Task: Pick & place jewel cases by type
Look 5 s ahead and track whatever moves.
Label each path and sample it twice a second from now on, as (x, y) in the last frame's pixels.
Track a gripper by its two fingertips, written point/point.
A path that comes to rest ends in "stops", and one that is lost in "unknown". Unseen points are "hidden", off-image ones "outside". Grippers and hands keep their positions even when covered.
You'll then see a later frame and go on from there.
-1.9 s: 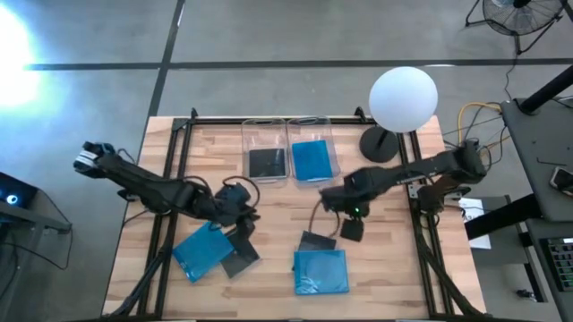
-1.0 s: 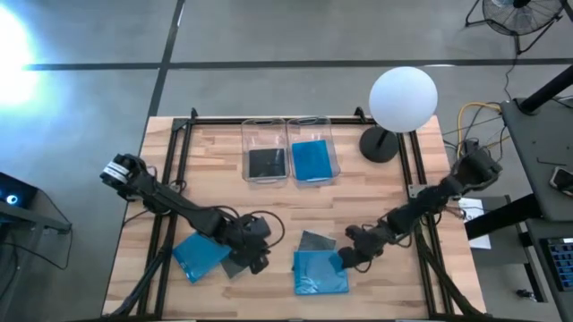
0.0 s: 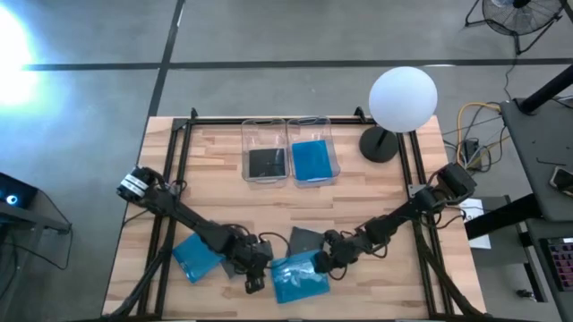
blue plastic disc case: (300, 276) (300, 274) (300, 272) (321, 202) (325, 160) (314, 151) (309, 156) (304, 160) stops
robot's left gripper: (264, 270)/(265, 276) (277, 274)/(278, 279) (277, 270)/(278, 275) (258, 243)/(260, 248) (247, 201)/(250, 204) (207, 149)/(209, 153) (182, 133)/(183, 138) (176, 128)/(177, 134) (190, 154)/(191, 160) (214, 220)/(217, 224) (213, 250)/(217, 255)
robot's right gripper: (315, 270)/(323, 268) (308, 279)/(314, 275) (309, 277)/(311, 276) (322, 213)/(322, 213) (324, 162)/(324, 163) (307, 154)/(307, 154) (296, 150)/(299, 154) (285, 170)/(295, 175) (275, 213)/(286, 211) (272, 237)/(279, 230) (281, 263)/(286, 253)

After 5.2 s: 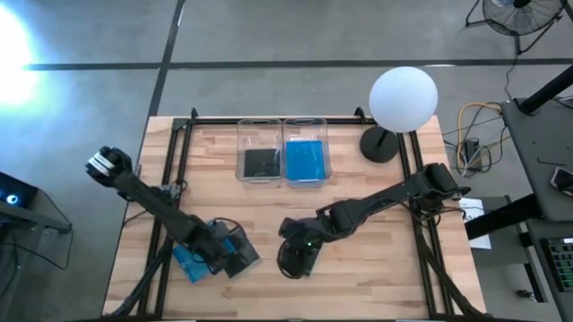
blue plastic disc case: (202, 251) (231, 241) (244, 235) (243, 235) (248, 236) (253, 234) (254, 231) (264, 217) (274, 204) (296, 164) (305, 156)
black CD jewel case: (235, 251) (254, 243) (264, 238) (264, 238) (265, 237) (268, 233) (272, 231) stops
robot's left gripper: (213, 252)/(216, 257) (239, 241)/(242, 246) (232, 221)/(236, 225) (209, 231)/(214, 234) (216, 234)/(220, 237) (228, 237)/(232, 240) (236, 240)/(239, 243) (237, 238)/(240, 241) (232, 219)/(235, 223) (234, 207)/(238, 211) (236, 209)/(239, 212)
robot's right gripper: (283, 265)/(288, 255) (282, 263)/(287, 253) (278, 253)/(286, 247) (267, 241)/(277, 238) (267, 238)/(277, 237) (263, 229)/(273, 229) (251, 231)/(260, 229) (257, 235)/(260, 235) (279, 209)/(280, 209) (312, 147)/(313, 147) (300, 160)/(306, 160)

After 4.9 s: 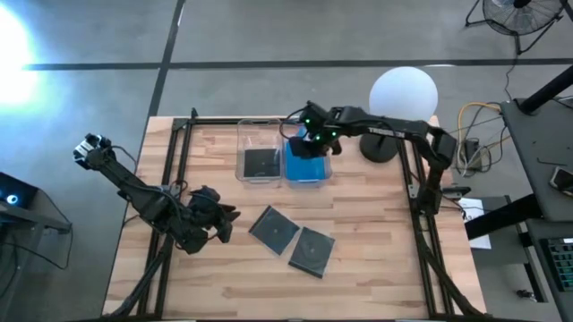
black CD jewel case: (274, 231) (274, 231) (274, 231) (274, 231) (274, 231) (274, 231) (275, 231) (276, 231) (275, 235) (273, 240) (272, 244)
black CD jewel case: (312, 252) (312, 252) (312, 252) (320, 252) (328, 251) (338, 250) (350, 248) (363, 245) stops
robot's left gripper: (236, 209)/(239, 213) (234, 210)/(238, 215) (234, 234)/(237, 238) (241, 221)/(245, 225) (242, 215)/(246, 219) (242, 217)/(246, 221) (249, 219)/(252, 223) (255, 229)/(258, 233) (251, 238)/(253, 242) (254, 233)/(256, 237) (255, 237)/(258, 240)
robot's right gripper: (301, 159)/(305, 159) (313, 165)/(323, 161) (305, 227)/(312, 219) (284, 247)/(294, 244) (275, 256)/(285, 253) (303, 254)/(314, 250) (281, 248)/(292, 248) (278, 245)/(289, 246) (280, 234)/(290, 234) (290, 248)/(301, 247) (281, 261)/(292, 262)

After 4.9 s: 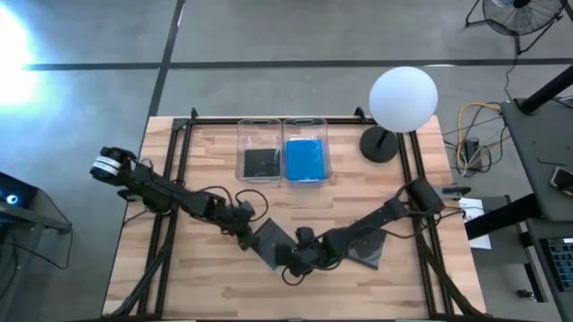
black CD jewel case: (272, 244) (270, 244) (270, 244) (267, 242) (263, 243) (255, 242) (256, 241) (260, 242) (258, 243) (253, 244) (246, 243)
robot's left gripper: (251, 233)/(254, 237) (255, 238)/(258, 241) (250, 229)/(253, 232) (248, 232)/(250, 235) (245, 237)/(248, 240) (239, 240)/(242, 244) (238, 246)/(240, 249) (237, 247)/(239, 251) (235, 250)/(237, 254) stops
robot's right gripper: (283, 259)/(294, 259) (282, 261)/(292, 263) (281, 260)/(292, 262) (278, 249)/(288, 250) (270, 247)/(280, 246) (261, 249)/(270, 244) (246, 234)/(254, 228) (273, 241)/(284, 238) (271, 247)/(281, 244) (264, 248)/(273, 243) (247, 247)/(255, 241)

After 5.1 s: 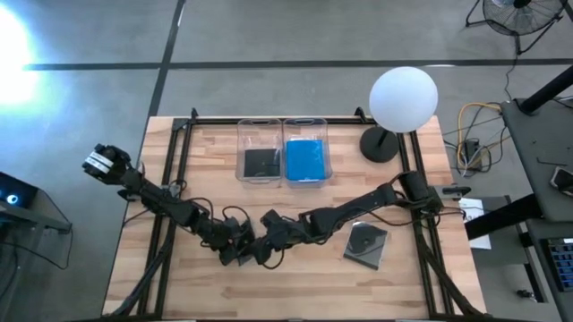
black CD jewel case: (244, 242) (247, 242) (248, 242) (249, 224) (253, 184) (257, 153) (258, 158) (259, 161) stops
robot's left gripper: (234, 255)/(237, 258) (235, 254)/(237, 257) (239, 250)/(241, 253) (236, 252)/(238, 256) (221, 240)/(223, 243) (223, 233)/(224, 236) (224, 228)/(225, 231) stops
robot's right gripper: (248, 248)/(256, 242) (251, 250)/(259, 247) (253, 247)/(256, 246) (259, 248)/(261, 247) (259, 209)/(260, 209) (268, 146)/(270, 146) (269, 150)/(270, 151) (256, 175)/(262, 176) (286, 176)/(299, 169) (342, 243)/(352, 231) (398, 272)/(403, 259)

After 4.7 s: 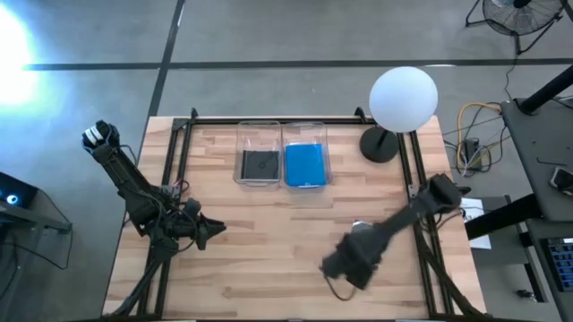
black CD jewel case: (365, 245) (364, 244) (350, 234) (331, 221) (330, 222) (305, 224) (303, 228) (303, 231) (306, 238) (308, 241) (310, 243)
robot's left gripper: (223, 225)/(225, 228) (224, 229)/(225, 232) (225, 233)/(226, 235) (238, 231)/(241, 233) (256, 230)/(259, 232) (273, 228)/(277, 230) (277, 218)/(281, 219) (283, 223)/(287, 225) (291, 235)/(294, 237) (294, 241)/(296, 244) (306, 247)/(307, 249)
robot's right gripper: (372, 265)/(379, 252) (392, 268)/(396, 255) (342, 263)/(347, 252) (349, 237)/(361, 233) (346, 223)/(357, 223) (321, 238)/(331, 235) (310, 249)/(319, 246) (313, 251)/(323, 248) (317, 252)/(327, 249) (316, 252)/(326, 248) (311, 261)/(319, 256)

